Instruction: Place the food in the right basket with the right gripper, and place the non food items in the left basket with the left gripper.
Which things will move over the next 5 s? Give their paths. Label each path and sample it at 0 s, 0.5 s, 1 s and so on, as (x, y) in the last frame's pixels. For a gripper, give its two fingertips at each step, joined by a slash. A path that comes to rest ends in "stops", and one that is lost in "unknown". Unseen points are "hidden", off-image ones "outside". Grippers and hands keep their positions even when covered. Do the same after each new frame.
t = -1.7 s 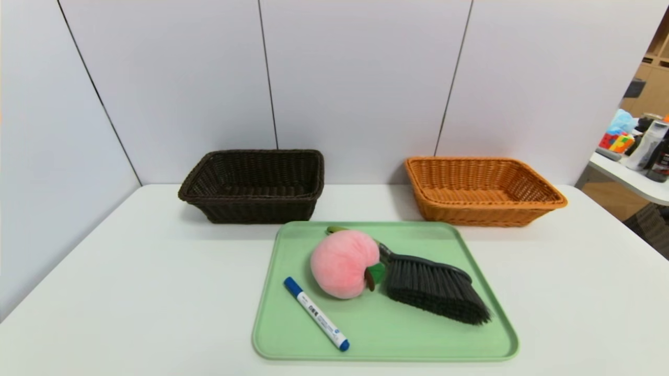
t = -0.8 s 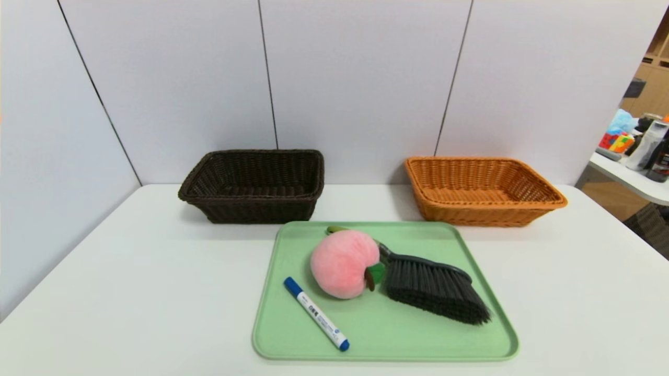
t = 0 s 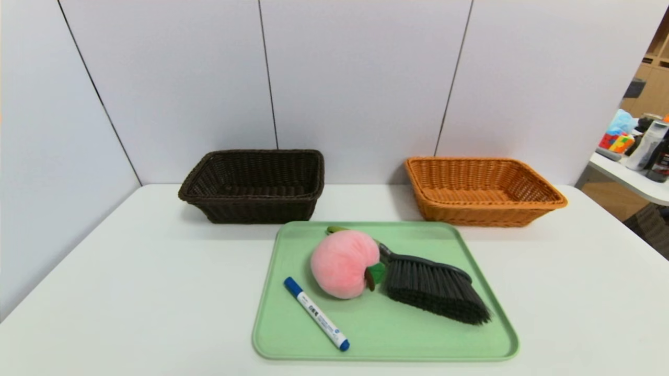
left gripper: outside outside outside (80, 241)/(141, 257) (113, 242)/(166, 260) (183, 249)/(232, 277) (254, 255)/(298, 293) (288, 269)/(322, 308) (301, 266)/(331, 300) (299, 270)/(331, 300) (293, 277)/(328, 305)
right gripper: outside outside outside (668, 303)/(625, 317) (664, 308)/(608, 322) (637, 304)/(585, 321) (610, 299)/(562, 321) (593, 296)/(547, 318) (590, 299)/(544, 320) (590, 305)/(544, 326) (591, 312)/(545, 334)

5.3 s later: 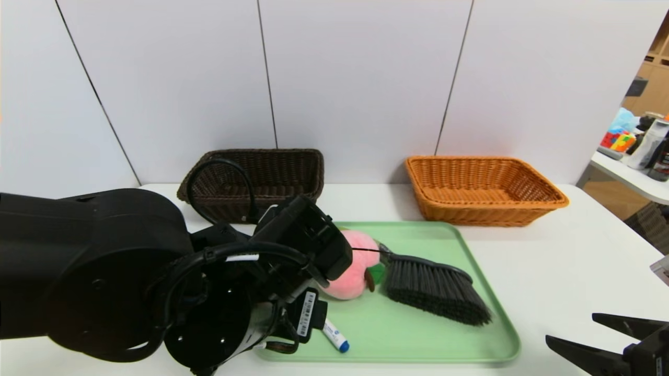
blue and white marker: (316, 313) (316, 313) (316, 313) (316, 313) (316, 313) (316, 313) (316, 313) (316, 313) (313, 311) (308, 291) (290, 225)
left gripper: (289, 282)/(326, 308) (287, 285)/(335, 305) (285, 288)/(344, 303) (282, 296)/(347, 299) (281, 305)/(345, 301) (284, 312)/(345, 305) (284, 315)/(345, 307) (287, 315)/(341, 308) (306, 312)/(319, 310) (302, 292)/(314, 290) (283, 228)/(296, 225)

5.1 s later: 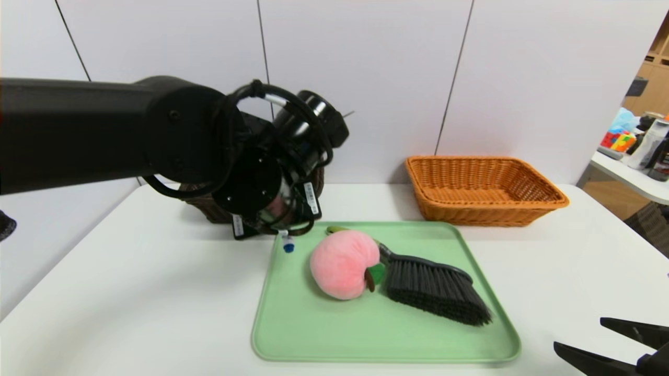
blue and white marker: (286, 213) (257, 162) (237, 133) (237, 140) (242, 148) (249, 158) (253, 165) (256, 172) (260, 182) (261, 190) (261, 190)
left gripper: (280, 216)/(293, 214) (252, 167)/(263, 166) (233, 140)/(241, 143) (231, 143)/(238, 148) (232, 149)/(238, 155) (234, 158)/(240, 165) (237, 165)/(242, 173) (239, 172)/(244, 179) (243, 169)/(248, 185) (246, 150)/(261, 176) (239, 140)/(262, 165)
right gripper: (600, 321)/(554, 346) (601, 327)/(554, 352) (602, 336)/(556, 363) (606, 335)/(559, 362) (607, 336)/(560, 363) (607, 336)/(560, 363) stops

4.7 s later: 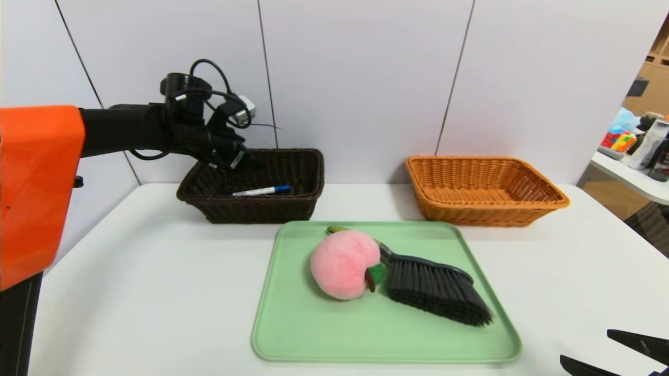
left gripper: (246, 140)/(269, 165) (233, 141)/(257, 165) (229, 160)/(250, 194) (228, 202)/(249, 248) (245, 249)/(263, 298) (253, 256)/(271, 306) stops
right gripper: (607, 332)/(560, 358) (609, 331)/(562, 357) (609, 324)/(562, 351) (605, 322)/(561, 351) (585, 310)/(550, 348) (518, 270)/(485, 307) (436, 240)/(404, 281) (382, 229)/(349, 276) (365, 234)/(330, 284) (357, 233)/(320, 279) (353, 229)/(318, 271)

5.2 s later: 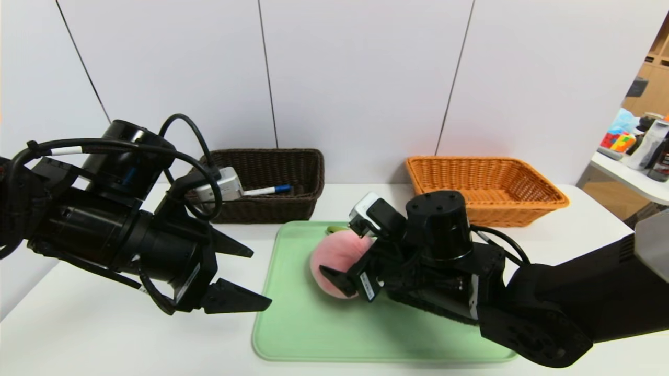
pink plush peach: (346, 264) (344, 267) (343, 266) (344, 258) (352, 223) (402, 179) (467, 157) (494, 162) (491, 170) (487, 173) (482, 177)
right gripper: (352, 228)/(319, 268) (350, 235)/(317, 275) (343, 245)/(323, 270) (337, 246)/(328, 258) (344, 210)/(334, 220) (392, 165)/(384, 173) (456, 144)/(450, 150) (483, 150)/(479, 156) (480, 158)/(476, 164) (476, 160)/(472, 166) (471, 165)/(467, 171)

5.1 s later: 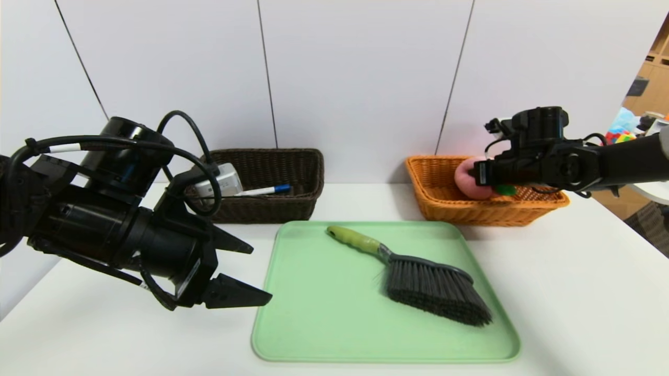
pink plush peach: (482, 178) (481, 180) (489, 185) (488, 188) stops
left gripper: (253, 251)/(272, 297) (254, 246)/(274, 292) (252, 245)/(272, 290) (251, 245)/(271, 291) (251, 245)/(270, 292) (256, 243)/(275, 289) (266, 242)/(289, 283) (297, 219)/(322, 256) (336, 210)/(362, 245) (354, 206)/(372, 248) (370, 220)/(374, 268)
right gripper: (470, 166)/(466, 172) (468, 160)/(461, 172) (475, 153)/(472, 160) (488, 153)/(486, 157) (503, 153)/(501, 157) (519, 220)/(516, 225) (574, 262)/(530, 284) (578, 266)/(527, 289) (577, 270)/(527, 292) (578, 276)/(528, 299) (583, 287)/(533, 310)

